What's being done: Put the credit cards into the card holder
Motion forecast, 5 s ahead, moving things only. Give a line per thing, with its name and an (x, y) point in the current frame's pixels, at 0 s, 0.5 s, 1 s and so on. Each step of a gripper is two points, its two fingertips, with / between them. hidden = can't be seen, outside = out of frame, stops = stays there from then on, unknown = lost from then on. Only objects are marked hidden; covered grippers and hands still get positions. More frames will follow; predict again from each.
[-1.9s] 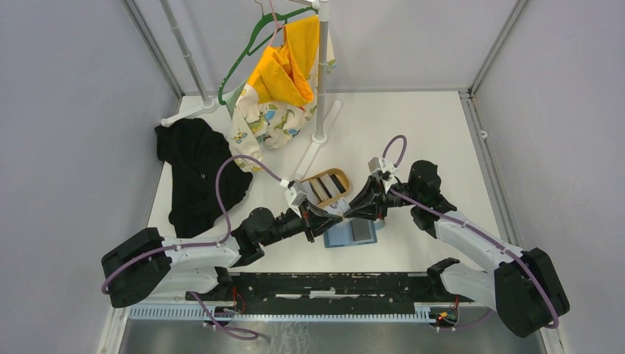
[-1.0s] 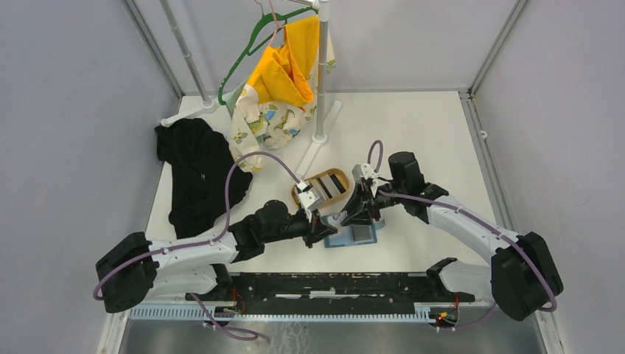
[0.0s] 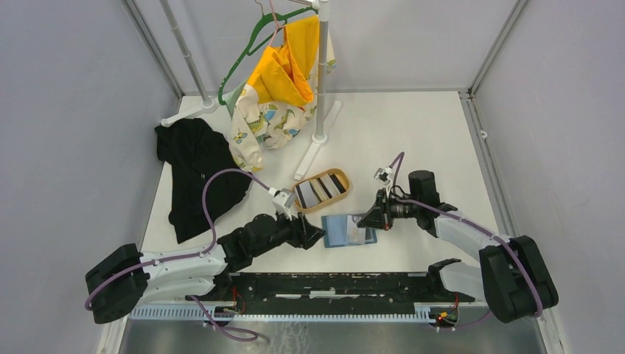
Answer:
silver credit card: (356, 229) (358, 228) (359, 227) (361, 224) (364, 218) (360, 227) (355, 240) (351, 244) (344, 245) (329, 235) (326, 236)
robot's left gripper: (312, 225)/(324, 231) (316, 228)/(328, 231) (331, 226)/(340, 228) (324, 229)/(331, 230) (323, 226)/(337, 231) (327, 226)/(340, 238) (342, 231)/(349, 241) (351, 241)/(351, 241) (340, 239)/(340, 239) (320, 226)/(320, 226) (318, 231)/(318, 231)
robot's right gripper: (357, 223)/(357, 223) (362, 216)/(362, 216) (362, 218)/(362, 218) (361, 220)/(361, 220) (367, 203)/(367, 203) (356, 227)/(356, 227) (354, 236)/(354, 236) (353, 240)/(353, 240) (358, 244)/(352, 224) (362, 237)/(355, 215) (360, 226)/(352, 207)

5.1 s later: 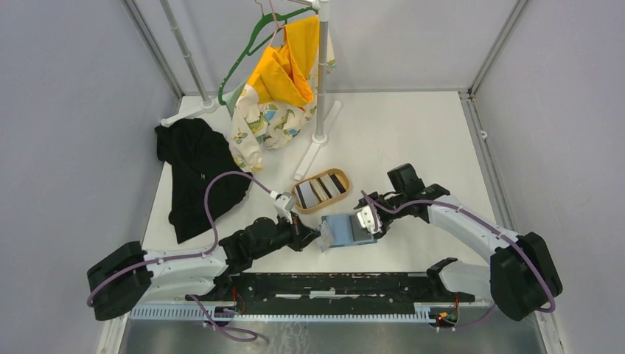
silver credit card: (325, 236) (339, 231) (341, 233) (340, 233) (337, 240) (343, 238) (347, 234) (342, 240) stops
robot's left gripper: (319, 232)/(319, 232) (334, 224)/(334, 224) (335, 228)/(335, 228) (334, 225)/(334, 225) (331, 235)/(331, 235) (332, 238)/(332, 238) (339, 223)/(339, 223) (335, 233)/(335, 233) stops
robot's right gripper: (362, 228)/(354, 209) (368, 229)/(360, 210) (365, 225)/(356, 206) (361, 235)/(352, 219) (362, 231)/(353, 208) (368, 239)/(356, 218) (369, 237)/(357, 216) (372, 236)/(360, 215) stops

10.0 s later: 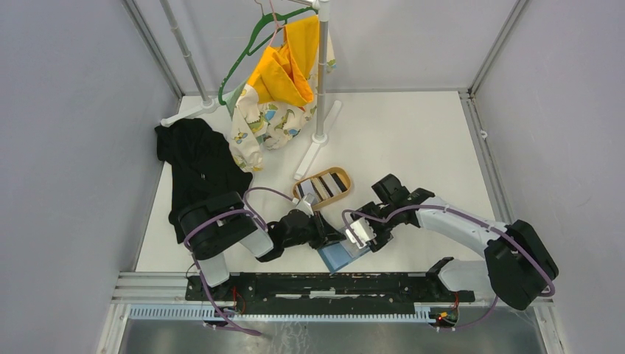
blue card holder: (344, 248) (344, 248) (344, 248) (344, 248) (343, 248) (342, 249) (343, 247) (341, 247) (340, 241) (340, 231) (340, 231)
silver credit card: (353, 243) (353, 241) hidden hidden (353, 239) (353, 239) (353, 237) (351, 237) (351, 233) (352, 227) (353, 228)
robot's left gripper: (343, 239)/(345, 238) (344, 240)/(346, 239) (345, 240)/(347, 238) (345, 240)/(348, 238) (345, 240)/(349, 238) (334, 236)/(343, 233) (314, 228)/(326, 228) (300, 228)/(314, 228) (298, 231)/(312, 231) (300, 235)/(314, 234) (301, 236)/(316, 235)
robot's right gripper: (368, 240)/(356, 221) (345, 253)/(344, 252) (338, 251)/(338, 251) (342, 248)/(342, 248) (348, 243)/(348, 243) (353, 243)/(351, 241) (359, 261)/(358, 260) (353, 266)/(353, 266) (345, 251)/(345, 251) (354, 223)/(353, 221) (364, 223)/(363, 221)

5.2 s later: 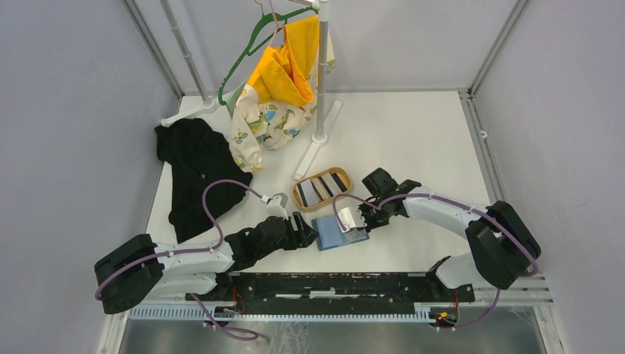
robot's left gripper: (302, 235)/(317, 233) (307, 233)/(321, 230) (308, 226)/(320, 223) (316, 227)/(325, 223) (324, 228)/(332, 226) (335, 228)/(342, 227) (343, 229)/(349, 227) (346, 229)/(350, 228) (348, 230)/(351, 229) (342, 226)/(347, 227) (342, 221)/(344, 221)

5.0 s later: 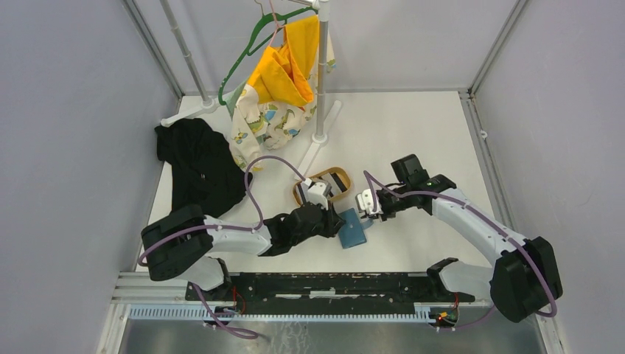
robot's left gripper: (342, 220)/(344, 220) (336, 210)/(343, 212) (340, 214)/(348, 217) (340, 219)/(347, 222) (335, 226)/(342, 228) (324, 216)/(338, 221) (339, 228)/(345, 231) (348, 230)/(351, 232) stops
robot's right gripper: (360, 217)/(359, 212) (363, 253)/(360, 250) (358, 249)/(355, 244) (367, 239)/(364, 235) (373, 229)/(370, 219) (359, 207)/(356, 188) (363, 212)/(363, 201) (364, 216)/(364, 208) (364, 216)/(364, 211) (363, 213)/(363, 207) (363, 210)/(363, 210)

